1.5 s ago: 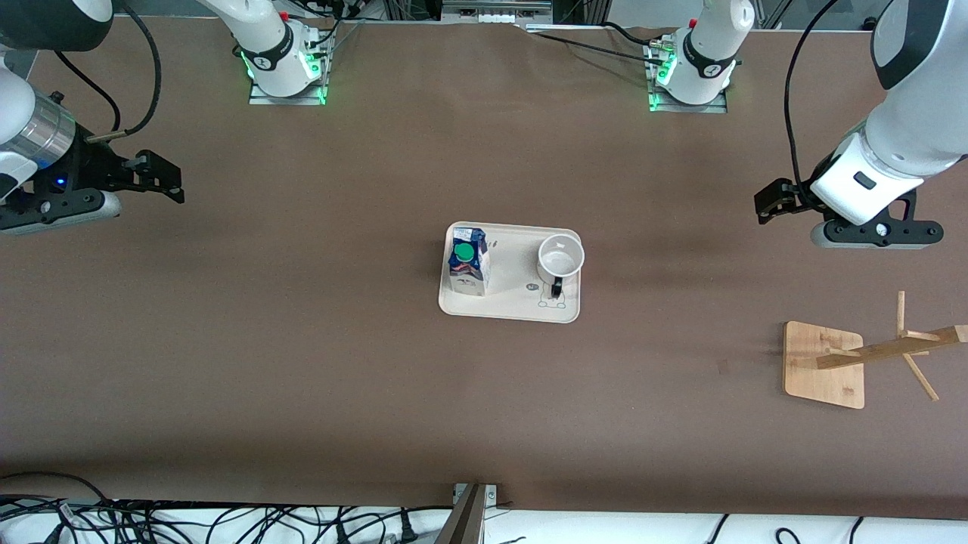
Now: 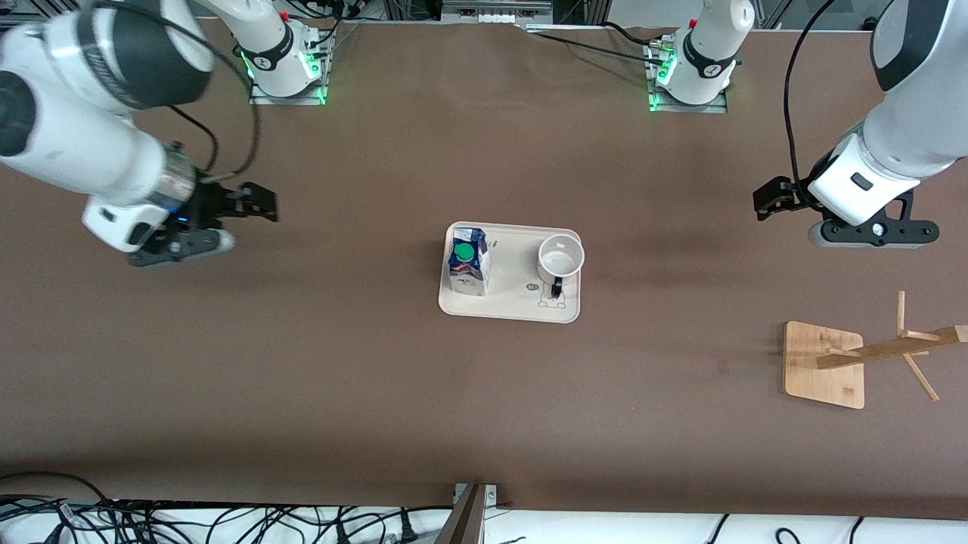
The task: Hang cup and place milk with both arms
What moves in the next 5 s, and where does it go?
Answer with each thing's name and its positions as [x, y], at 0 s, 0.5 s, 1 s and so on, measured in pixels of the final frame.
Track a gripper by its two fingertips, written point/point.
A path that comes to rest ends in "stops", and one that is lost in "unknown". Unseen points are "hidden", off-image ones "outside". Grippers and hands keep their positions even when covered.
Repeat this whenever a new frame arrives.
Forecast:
blue and white milk carton: [467, 261] [467, 261] [467, 261] [463, 262] [443, 265] [423, 267] [360, 274] [304, 277] [268, 280] stops
robot's left gripper: [761, 214]/[822, 215] [764, 213]/[825, 214] [764, 214]/[825, 215] [765, 215]/[826, 216] [765, 219]/[827, 220] [755, 220]/[815, 222] [754, 214]/[814, 216] [755, 217]/[815, 219] [763, 242]/[824, 243] [763, 267]/[822, 269] [752, 266]/[813, 270]
robot's right gripper: [222, 228]/[272, 216] [388, 241]/[437, 243] [440, 243]/[486, 247] [451, 246]/[487, 249] [457, 251]/[475, 253] [422, 244]/[442, 245] [296, 266]/[317, 263] [238, 271]/[257, 267] [239, 271]/[261, 267] [217, 266]/[263, 259] [160, 230]/[215, 221]

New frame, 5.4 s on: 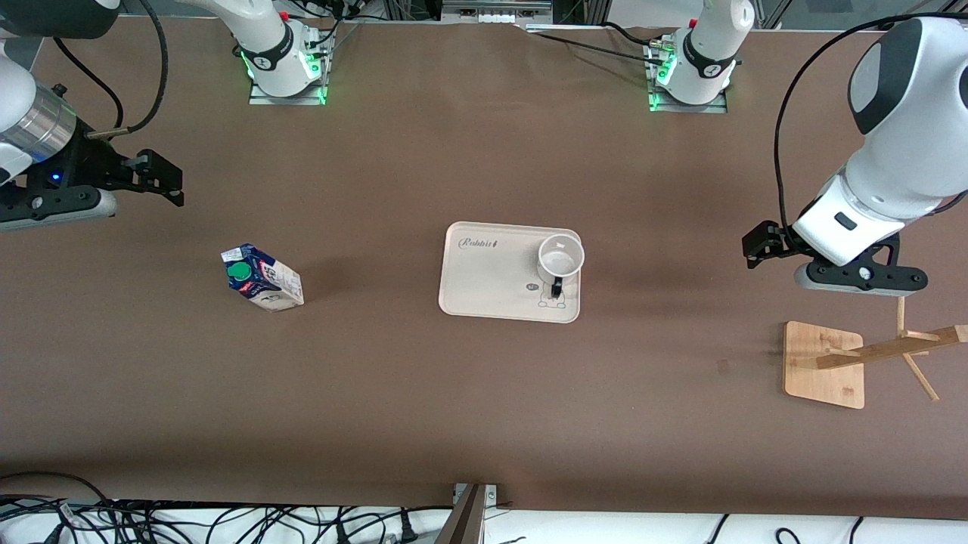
white smiley mug with black handle: [560, 260] [560, 260] [560, 260] [560, 260] [560, 260] [560, 260] [560, 260] [560, 260] [563, 262] [625, 289] [723, 317]
robot's left gripper: [751, 263]/[813, 267] [750, 257]/[812, 261] [748, 253]/[809, 258] [747, 252]/[808, 257] [719, 233]/[777, 240] [609, 253]/[658, 257] [523, 250]/[562, 255] [531, 253]/[559, 257] [538, 255]/[541, 255] [579, 276]/[582, 276] [734, 324]/[737, 324]

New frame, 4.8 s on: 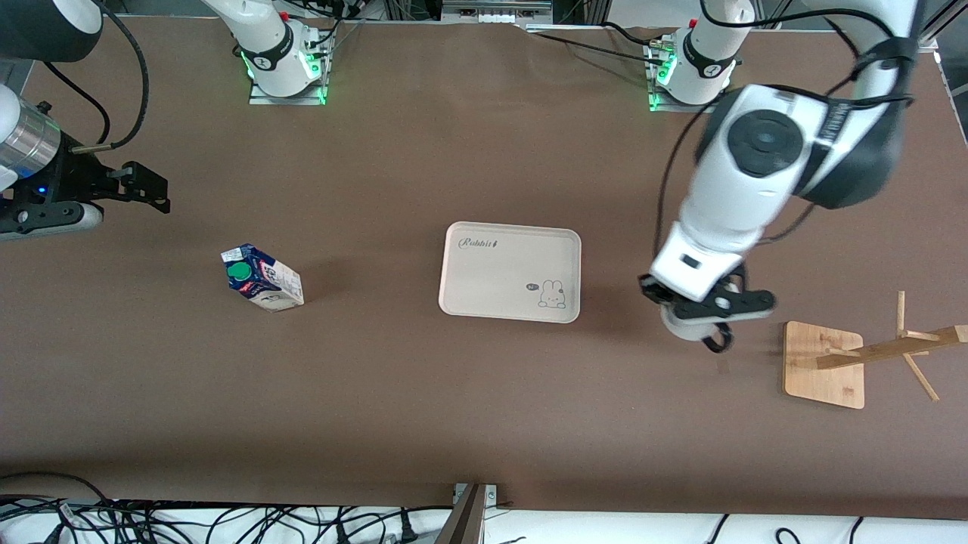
white smiley mug with black handle: [693, 317] [760, 317] [828, 317] [867, 311] [883, 323] [885, 334] [884, 340] [884, 347] [886, 352] [885, 348] [884, 344]
robot's left gripper: [666, 305]/[670, 305] [795, 325]/[798, 325] [822, 306]/[826, 306] [847, 295]/[851, 295] [887, 290]/[891, 290] [863, 285]/[903, 294] [807, 274]/[863, 286] [778, 272]/[837, 285] [777, 269]/[836, 282] [749, 258]/[808, 273] [761, 202]/[827, 210]

